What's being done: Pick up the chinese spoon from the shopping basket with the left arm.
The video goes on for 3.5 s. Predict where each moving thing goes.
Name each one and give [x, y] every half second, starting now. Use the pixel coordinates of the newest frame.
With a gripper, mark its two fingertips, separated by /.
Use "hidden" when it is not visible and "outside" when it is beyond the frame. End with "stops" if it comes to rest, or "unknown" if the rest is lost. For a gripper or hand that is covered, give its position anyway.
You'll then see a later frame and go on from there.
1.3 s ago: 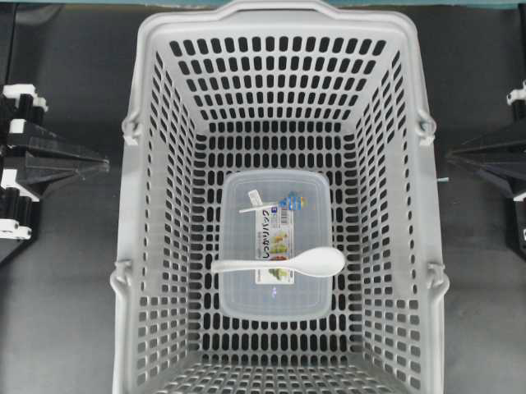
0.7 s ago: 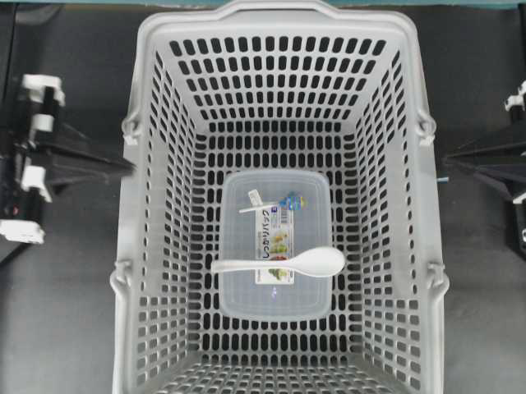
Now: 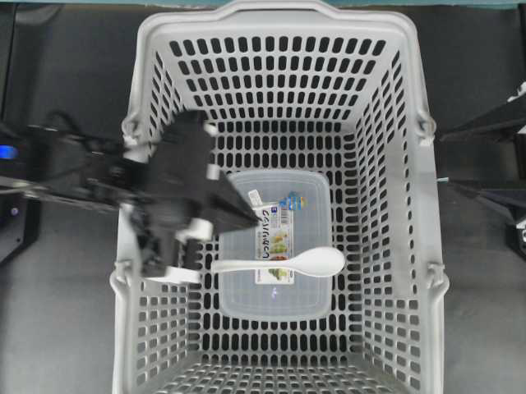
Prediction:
white chinese spoon: [286, 263] [286, 263] [286, 263] [288, 262] [298, 247] [299, 240] [300, 236] [300, 236]
left gripper: [258, 218]/[256, 224] [283, 233]/[283, 276] [276, 242]/[274, 279] [272, 257]/[272, 266] [279, 242]/[278, 252] [280, 235]/[279, 245] [281, 231]/[280, 241] [281, 231]/[280, 240]

